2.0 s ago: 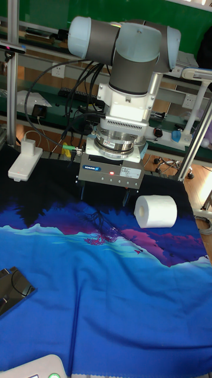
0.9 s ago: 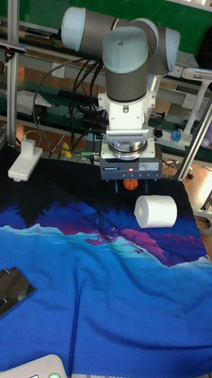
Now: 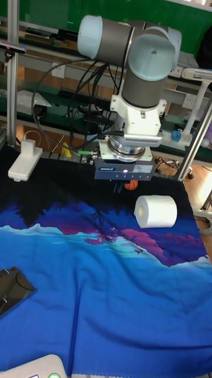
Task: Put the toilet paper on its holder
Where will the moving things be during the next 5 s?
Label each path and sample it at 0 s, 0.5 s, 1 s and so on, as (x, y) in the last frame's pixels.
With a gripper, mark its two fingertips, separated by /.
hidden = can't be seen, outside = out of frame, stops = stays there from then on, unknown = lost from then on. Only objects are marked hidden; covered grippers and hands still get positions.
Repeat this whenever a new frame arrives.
robot gripper: (115, 192)/(119, 193) (115, 197)/(118, 197) (115, 199)/(118, 200) (115, 200)/(118, 201) (114, 200)/(117, 200) (112, 196)/(115, 197) (106, 194)/(109, 194) (107, 197)/(109, 198) (119, 208)/(122, 209) (145, 214)/(148, 215) (161, 216)/(164, 217)

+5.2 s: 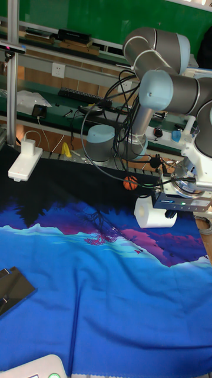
robot gripper: (167, 217)/(170, 218) (164, 215)/(167, 216) (161, 213)/(164, 214) (159, 215)/(162, 216) (158, 218)/(163, 218) (158, 217)/(169, 215) (160, 217)/(180, 214) (159, 217)/(187, 214) (150, 218)/(179, 214) (149, 217)/(175, 214) (148, 216)/(172, 214)

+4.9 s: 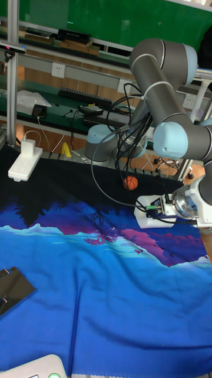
robot gripper: (148, 216)/(173, 214) (148, 216)/(173, 214) (149, 217)/(173, 215) (149, 217)/(174, 216) (150, 218)/(174, 217) (151, 219)/(175, 218) (149, 219)/(174, 218) (148, 220)/(173, 218) (150, 221)/(174, 219) (152, 226)/(178, 222) (155, 232)/(181, 226)

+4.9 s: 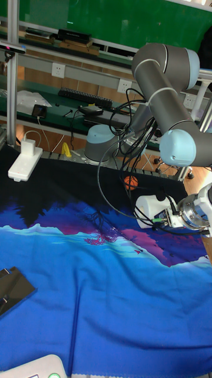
robot gripper: (154, 229)/(180, 224) (160, 241)/(187, 232) (163, 246)/(190, 235) (163, 247)/(191, 237) (158, 240)/(186, 232) (156, 235)/(184, 228) (159, 243)/(187, 234) (157, 240)/(185, 232) (149, 230)/(177, 225) (148, 227)/(175, 222) (149, 225)/(175, 221)

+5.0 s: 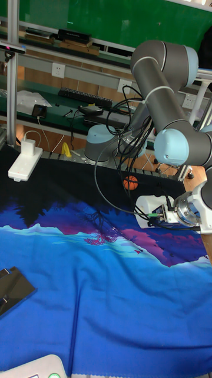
robot gripper: (149, 225)/(175, 221) (149, 222)/(174, 219) (148, 221)/(173, 218) (146, 219)/(172, 218) (145, 218)/(171, 217) (144, 217)/(170, 217) (144, 215)/(169, 217) (142, 213)/(168, 216) (141, 212)/(167, 216) (140, 211)/(166, 216) (140, 211)/(166, 216)

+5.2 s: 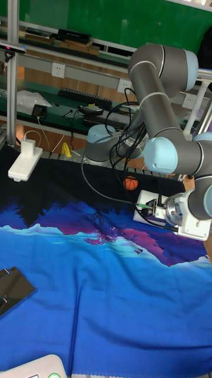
robot gripper: (139, 211)/(166, 217) (138, 209)/(165, 217) (138, 209)/(165, 216) (137, 208)/(165, 216) (137, 208)/(165, 216) (137, 208)/(165, 216) (136, 208)/(165, 215) (136, 208)/(165, 215) (137, 208)/(165, 215) (137, 207)/(165, 214) (136, 204)/(164, 212)

